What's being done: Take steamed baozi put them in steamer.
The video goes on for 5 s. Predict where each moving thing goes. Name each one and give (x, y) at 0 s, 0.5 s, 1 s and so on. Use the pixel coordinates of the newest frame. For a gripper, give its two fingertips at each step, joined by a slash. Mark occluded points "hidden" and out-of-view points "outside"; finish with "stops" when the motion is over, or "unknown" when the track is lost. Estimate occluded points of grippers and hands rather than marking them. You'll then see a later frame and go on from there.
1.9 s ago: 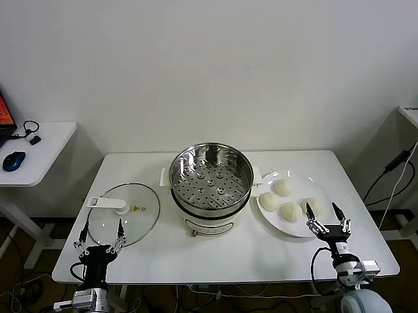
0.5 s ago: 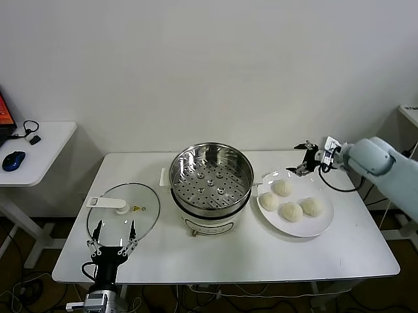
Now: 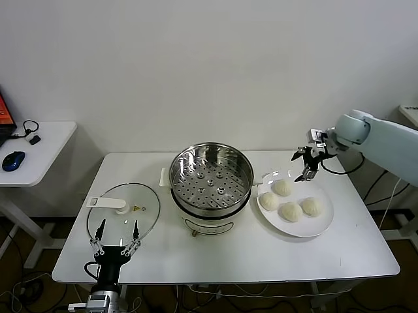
white steamed baozi: (283, 188) (283, 188) (283, 188) (281, 188) (281, 187) (282, 185) (285, 169) (267, 149) (238, 149) (215, 160) (208, 164)
robot's right gripper: (293, 162)/(297, 182) (287, 165)/(293, 184) (285, 174)/(290, 193) (281, 177)/(286, 196) (280, 178)/(284, 195) (282, 176)/(285, 191) (279, 157)/(286, 171) (256, 140)/(269, 153) (221, 145)/(239, 153) (204, 158)/(222, 163) (199, 160)/(215, 165)

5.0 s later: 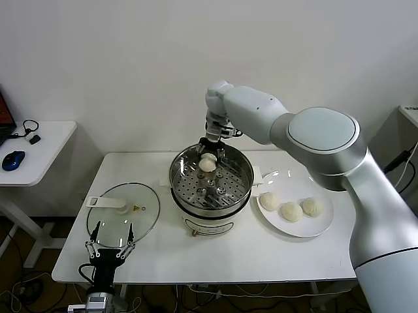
white steamed baozi: (269, 202) (269, 202) (269, 202) (269, 202) (269, 202) (269, 202) (269, 202) (269, 202) (271, 201) (271, 186) (262, 161)
robot's right gripper: (199, 160)/(215, 165) (196, 156)/(218, 164) (212, 138)/(235, 149) (246, 139)/(265, 158) (280, 159)/(288, 180) (277, 178)/(282, 198) (273, 184)/(277, 204) (266, 188)/(270, 207) (269, 193)/(272, 205) (273, 180)/(277, 192) (259, 147)/(263, 161)

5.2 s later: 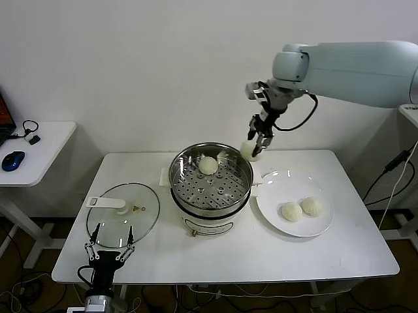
white steamed baozi: (250, 151) (207, 156) (194, 174) (192, 180) stops
robot's right gripper: (243, 140)/(248, 154) (201, 148)/(205, 162) (189, 166)/(193, 179) (187, 171)/(191, 185) (192, 158)/(199, 178) (237, 144)/(246, 165) (282, 164)/(293, 185) (293, 187)/(303, 207) (291, 195)/(299, 215) (289, 199)/(296, 219) (289, 202)/(294, 217)

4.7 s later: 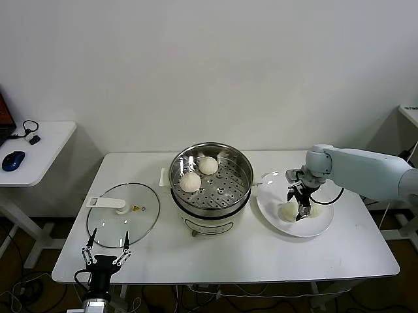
white steamed baozi: (291, 211) (290, 210) (280, 176) (253, 153) (227, 159) (216, 174) (213, 188) (212, 198) stops
robot's right gripper: (289, 200)/(296, 219) (288, 201)/(294, 216) (278, 170)/(286, 185) (247, 138)/(260, 152) (214, 150)/(234, 158) (205, 176)/(226, 180) (201, 187)/(223, 190) (198, 190)/(224, 193) (216, 165)/(242, 173) (271, 155)/(292, 171) (305, 171)/(320, 191)

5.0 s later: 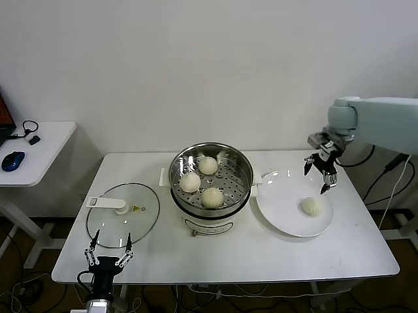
white steamed baozi: (312, 207) (312, 207) (312, 206) (312, 206) (306, 198) (291, 179) (276, 161) (245, 163) (233, 173) (229, 176) (228, 176)
robot's right gripper: (305, 171)/(320, 191) (308, 190)/(320, 209) (305, 192)/(316, 212) (307, 195)/(317, 214) (308, 196)/(316, 210) (299, 180)/(306, 194) (280, 151)/(286, 167) (242, 150)/(247, 165) (230, 163)/(234, 178) (227, 162)/(232, 181) (236, 142)/(238, 164)

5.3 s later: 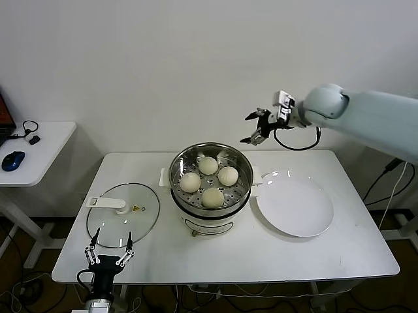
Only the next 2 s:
robot's right gripper: (245, 120)/(240, 142) (282, 106)/(262, 124) (289, 111)/(262, 123) (316, 195)/(289, 198) (324, 233)/(295, 235)

